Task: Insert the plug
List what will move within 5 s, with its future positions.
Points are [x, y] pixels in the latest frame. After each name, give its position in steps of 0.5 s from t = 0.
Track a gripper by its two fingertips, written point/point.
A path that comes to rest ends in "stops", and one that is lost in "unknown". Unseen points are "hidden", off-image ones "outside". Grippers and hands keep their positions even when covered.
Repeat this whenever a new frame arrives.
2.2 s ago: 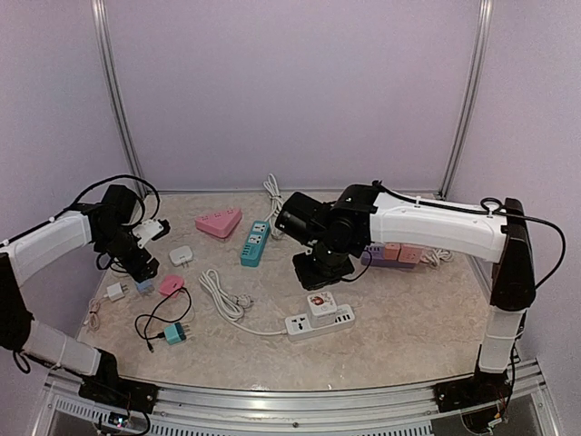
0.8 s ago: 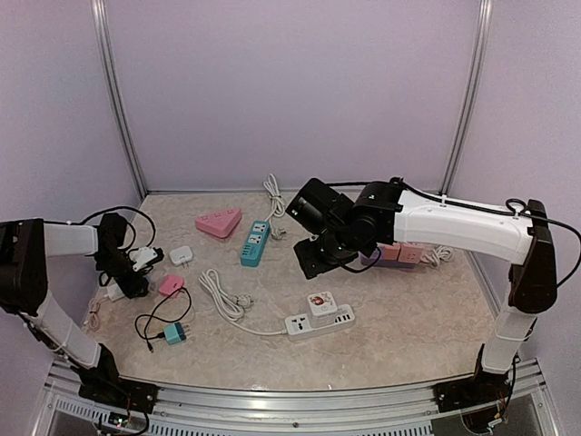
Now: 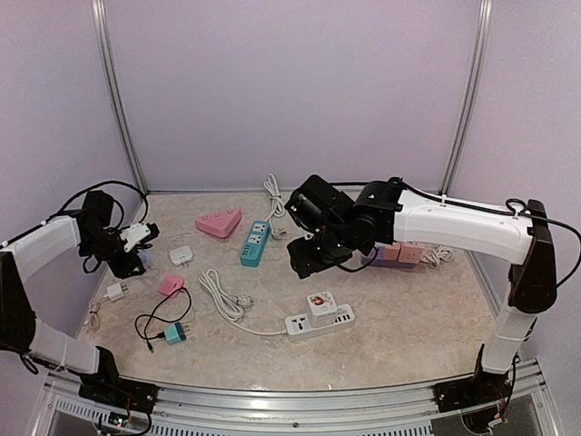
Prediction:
light blue charger with black cable: [143, 259] [161, 252] [180, 244] [194, 239] [208, 235] [215, 179] [211, 157] [209, 158] [208, 173] [214, 204] [225, 230]
robot's left gripper: [136, 261]/[143, 271] [180, 219]/[180, 239] [190, 233]/[188, 254] [190, 231]/[188, 252] [189, 207]/[187, 254] [158, 167]/[166, 209] [166, 142]/[163, 190] [202, 159]/[201, 173] [200, 167]/[199, 180] [204, 203]/[206, 215] [215, 229]/[215, 241]
robot's right gripper: [292, 266]/[315, 258] [234, 231]/[258, 232] [205, 232]/[219, 240] [193, 235]/[202, 242] [198, 239]/[203, 242] [221, 170]/[225, 164] [211, 162]/[215, 150] [208, 168]/[213, 155] [204, 202]/[222, 152] [352, 198]/[371, 157] [255, 229]/[277, 181]

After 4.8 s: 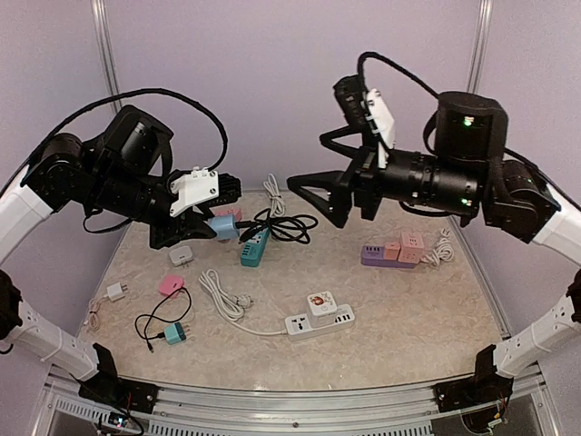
light blue charger with black cable: [223, 228] [228, 232] [231, 236] [235, 239] [244, 244] [247, 237] [249, 228] [253, 232] [273, 244] [346, 291] [375, 317]
robot's left gripper: [213, 221]/[213, 234] [218, 233]/[217, 245] [223, 230]/[223, 242] [222, 233]/[222, 245] [222, 211]/[223, 250] [237, 223]/[236, 246] [242, 231]/[242, 239] [245, 231]/[244, 241] [252, 223]/[244, 266] [276, 260]/[268, 284] [274, 283]/[266, 302]
robot's right gripper: [290, 184]/[321, 141] [247, 220]/[263, 178] [230, 245]/[237, 222] [232, 238]/[233, 233] [243, 245]/[245, 237] [244, 227]/[246, 218] [247, 233]/[251, 215] [255, 238]/[258, 224] [276, 249]/[280, 245] [373, 308]/[380, 310] [374, 314]/[380, 315]

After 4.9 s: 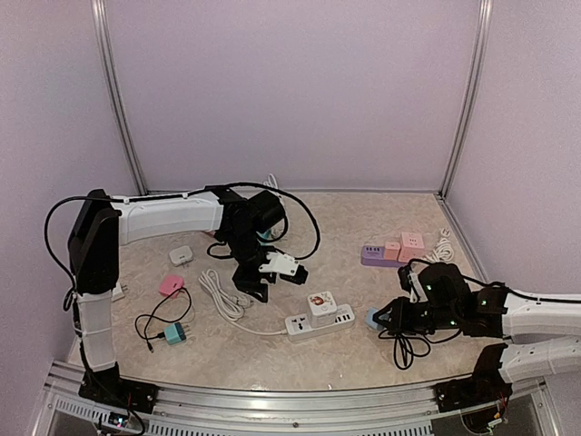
light blue charger with black cable: [376, 318] [371, 313] [370, 316] [369, 316] [364, 324] [358, 331] [352, 339] [346, 346] [343, 349] stops
white power strip: [320, 322] [320, 322] [320, 322] [320, 322] [317, 326] [314, 330] [311, 333] [309, 337] [307, 338] stops
white cube socket with picture: [321, 308] [321, 308] [321, 308] [321, 308] [318, 313] [315, 317] [313, 322] [310, 326] [307, 328] stops
robot's left gripper: [272, 283]/[265, 301] [316, 262]/[281, 291] [333, 297]/[294, 314] [336, 297]/[303, 312] [337, 296]/[312, 308] [317, 300]/[297, 315] [300, 302]/[278, 331] [303, 301]/[279, 334] [313, 307]/[283, 333] [317, 319]/[292, 339] [316, 324]/[296, 341]
robot's right gripper: [375, 317]/[382, 319] [370, 319]/[376, 317] [370, 318]/[377, 317] [369, 317]/[375, 315] [372, 317]/[378, 315] [366, 323]/[372, 320] [342, 340]/[348, 334] [344, 345]/[350, 339] [338, 350]/[345, 344] [331, 359]/[338, 353] [333, 352]/[340, 346]

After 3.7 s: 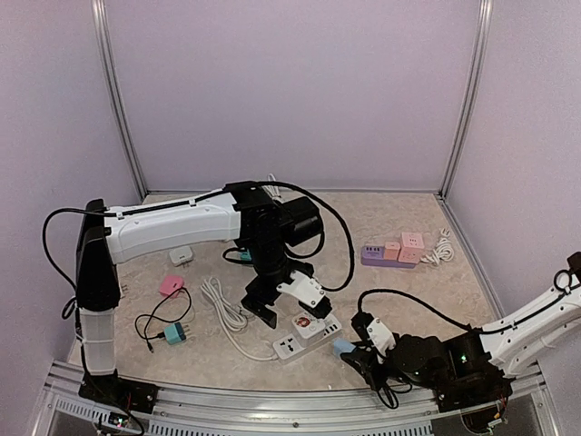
light blue charger with black cable: [344, 349] [343, 348] [342, 348] [340, 348] [339, 348] [338, 347] [337, 347] [337, 350] [337, 340] [338, 331] [341, 328]
white cube socket with picture: [309, 328] [307, 327] [305, 327] [304, 327] [302, 326] [300, 326] stops
robot's left gripper: [301, 297]/[273, 328] [314, 311]/[285, 335] [317, 320]/[293, 340] [315, 323]/[296, 341] [309, 320]/[293, 340] [304, 320]/[289, 339] [304, 312]/[295, 332] [304, 307]/[288, 337] [290, 295]/[266, 320] [272, 254]/[256, 289] [260, 268]/[246, 311]
robot's right gripper: [343, 355]/[349, 349] [335, 349]/[342, 343] [331, 359]/[338, 352] [333, 349]/[340, 343] [330, 354]/[337, 347] [325, 350]/[331, 344] [337, 355]/[343, 348] [337, 358]/[342, 351] [337, 349]/[342, 342] [338, 336]/[344, 329] [342, 332]/[347, 324]

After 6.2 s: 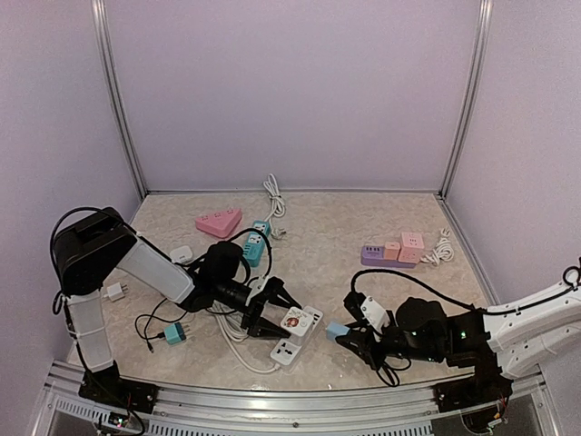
light blue charger with black cable: [338, 332] [330, 339] [326, 338] [329, 336] [332, 334] [332, 335] [330, 333] [327, 329] [322, 322] stops
white cube socket with picture: [296, 325] [298, 325] [299, 324] [301, 323] [303, 322] [304, 322] [304, 322] [303, 318] [301, 313] stops
robot's left gripper: [299, 309]/[289, 335] [299, 314]/[290, 334] [300, 312]/[292, 333] [302, 312]/[294, 333] [303, 310]/[296, 331] [304, 310]/[297, 330] [305, 309]/[297, 330] [305, 307]/[297, 328] [300, 300]/[293, 320] [302, 302]/[295, 323] [300, 305]/[288, 341]
robot's right gripper: [338, 338]/[343, 331] [331, 345]/[336, 337] [326, 345]/[331, 336] [328, 342]/[333, 335] [331, 340]/[336, 333] [329, 343]/[334, 336] [330, 340]/[335, 333] [327, 336]/[332, 329] [317, 327]/[322, 320] [311, 326]/[321, 311] [313, 311]/[332, 286]

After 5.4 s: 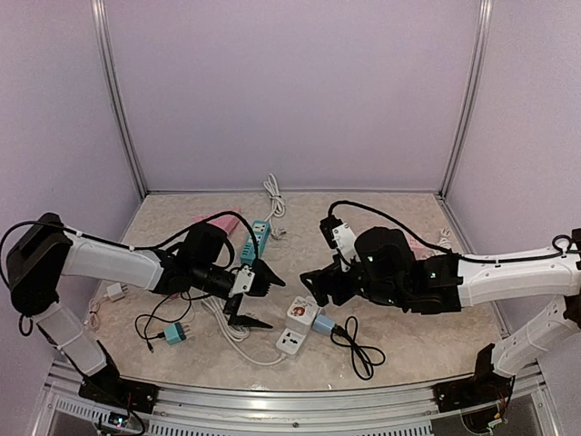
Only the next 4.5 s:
teal charger with black cable: [174, 333] [174, 333] [174, 333] [175, 336] [175, 336] [173, 334] [182, 314] [191, 293] [229, 188] [234, 170]
robot's left gripper: [283, 285]/[271, 326] [201, 284]/[185, 319] [167, 318]/[162, 348] [173, 325]/[166, 355] [184, 320]/[183, 346] [173, 325]/[178, 352] [166, 331]/[170, 352] [182, 312]/[185, 325] [225, 171]/[228, 178] [242, 169]/[241, 174]
robot's right gripper: [301, 278]/[333, 260] [238, 288]/[277, 266] [246, 319]/[284, 296] [253, 316]/[293, 296] [258, 315]/[299, 295] [269, 320]/[310, 299] [270, 320]/[311, 297] [274, 317]/[314, 293] [231, 266]/[279, 229] [220, 214]/[253, 198]

